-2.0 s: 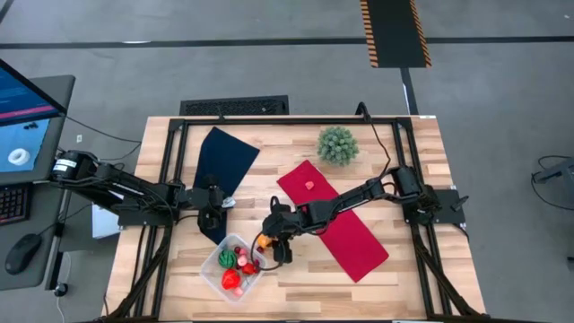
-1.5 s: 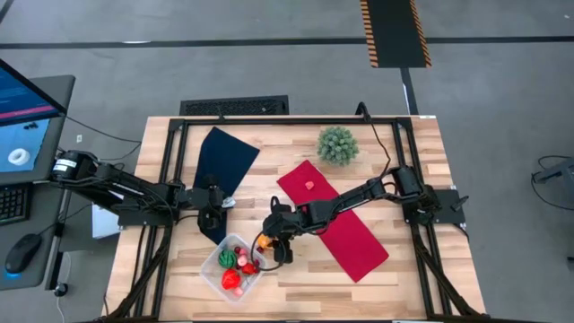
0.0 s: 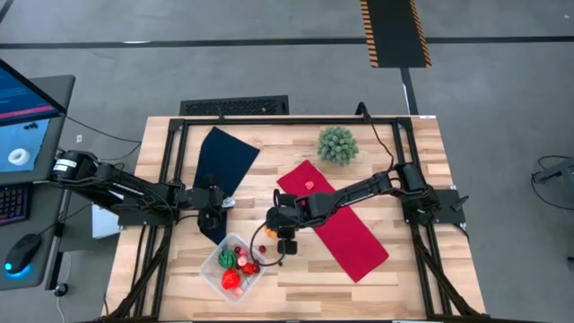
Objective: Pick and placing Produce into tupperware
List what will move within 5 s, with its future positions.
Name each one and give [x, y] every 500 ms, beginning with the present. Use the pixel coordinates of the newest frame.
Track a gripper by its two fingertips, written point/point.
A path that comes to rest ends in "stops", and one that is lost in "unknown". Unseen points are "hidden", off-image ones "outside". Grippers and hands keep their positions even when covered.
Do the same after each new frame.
orange toy fruit: [272, 231] [271, 232] [271, 232] hidden hidden hidden hidden [256, 252] [249, 251] [240, 254] [240, 258]
robot's right gripper: [276, 232]/[276, 225] [271, 240]/[274, 220] [263, 237]/[267, 218] [265, 238]/[269, 222] [267, 238]/[270, 226] [269, 242]/[272, 230] [269, 239]/[271, 227] [253, 248]/[252, 233] [245, 263]/[242, 248] [232, 263]/[229, 248] [234, 267]/[229, 245]

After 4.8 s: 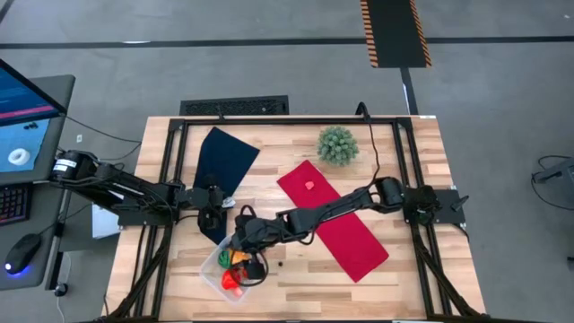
robot's left gripper: [232, 198]/[233, 207] [232, 198]/[233, 207] [234, 198]/[235, 207] [237, 206]/[232, 218] [226, 194]/[223, 205] [219, 201]/[214, 212] [209, 187]/[204, 199] [210, 190]/[206, 203] stops
robot's right gripper: [232, 266]/[228, 247] [255, 263]/[248, 239] [287, 276]/[283, 253] [302, 266]/[303, 244] [312, 253]/[315, 232] [295, 249]/[299, 231] [287, 259]/[291, 241] [286, 260]/[289, 242] [279, 267]/[282, 248] [281, 266]/[284, 248] [280, 271]/[283, 252]

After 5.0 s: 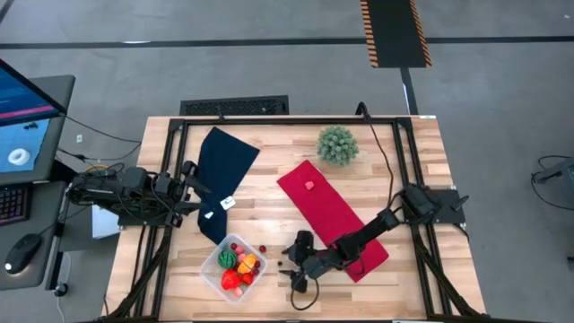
small dark berry: [280, 264] [280, 264] [279, 263] [279, 263] [281, 264] [269, 261] [253, 260] hidden hidden [251, 274] [251, 274]
robot's right gripper: [280, 271]/[283, 252] [276, 273]/[278, 258] [281, 274]/[282, 262] [284, 272]/[284, 266] [285, 271]/[285, 267] [271, 260]/[271, 255] [255, 261]/[254, 256] [237, 268]/[236, 262] [241, 268]/[240, 253] [269, 261]/[267, 248] [277, 266]/[277, 257]

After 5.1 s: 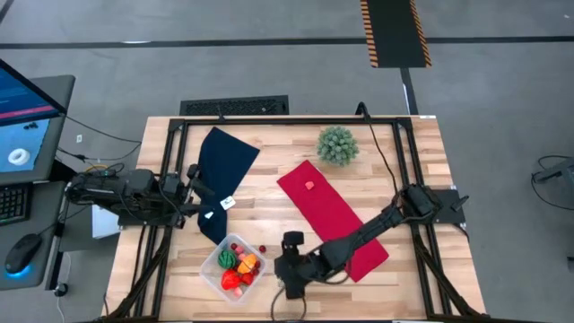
robot's left gripper: [216, 195]/[212, 207] [236, 191]/[235, 203] [260, 204]/[260, 213] [280, 231]/[279, 239] [278, 224]/[277, 234] [279, 218]/[279, 228] [278, 221]/[278, 231] [278, 222]/[278, 232] [279, 216]/[280, 226] [263, 218]/[268, 227] [260, 231]/[266, 239]
robot's right gripper: [277, 267]/[277, 258] [298, 256]/[300, 247] [322, 247]/[324, 239] [332, 255]/[333, 247] [351, 232]/[354, 224] [347, 212]/[351, 205] [322, 223]/[323, 215] [339, 205]/[339, 198] [343, 208]/[343, 201] [346, 222]/[346, 215] [347, 224]/[346, 217]

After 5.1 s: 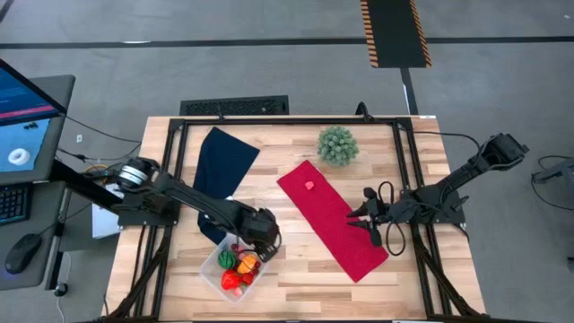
robot's left gripper: [262, 237]/[268, 245] [265, 241]/[271, 249] [265, 243]/[271, 251] [259, 246]/[264, 255] [263, 244]/[269, 252] [259, 246]/[265, 254] [258, 247]/[264, 255] [257, 251]/[262, 260] [258, 252]/[261, 255] [270, 234]/[272, 238] [267, 243]/[268, 247]

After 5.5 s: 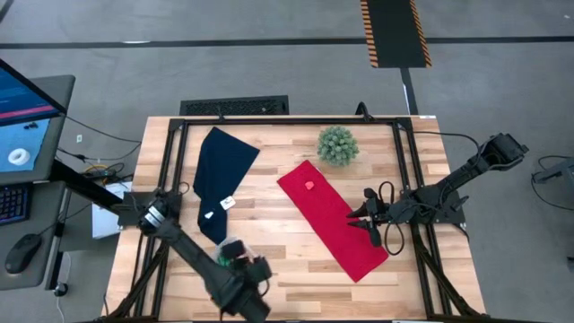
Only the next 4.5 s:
robot's left gripper: [250, 265]/[252, 270] [238, 258]/[242, 266] [252, 249]/[259, 260] [278, 244]/[286, 255] [334, 262]/[333, 276] [335, 224]/[330, 238] [286, 183]/[284, 196] [255, 173]/[259, 183] [253, 179]/[253, 190] [253, 183]/[253, 194]
robot's right gripper: [347, 224]/[346, 217] [346, 224]/[346, 217] [346, 223]/[346, 217] [345, 219]/[345, 212] [346, 221]/[346, 214] [346, 220]/[346, 214] [343, 213]/[343, 207] [337, 198]/[338, 192] [329, 184]/[333, 179] [300, 187]/[309, 174]

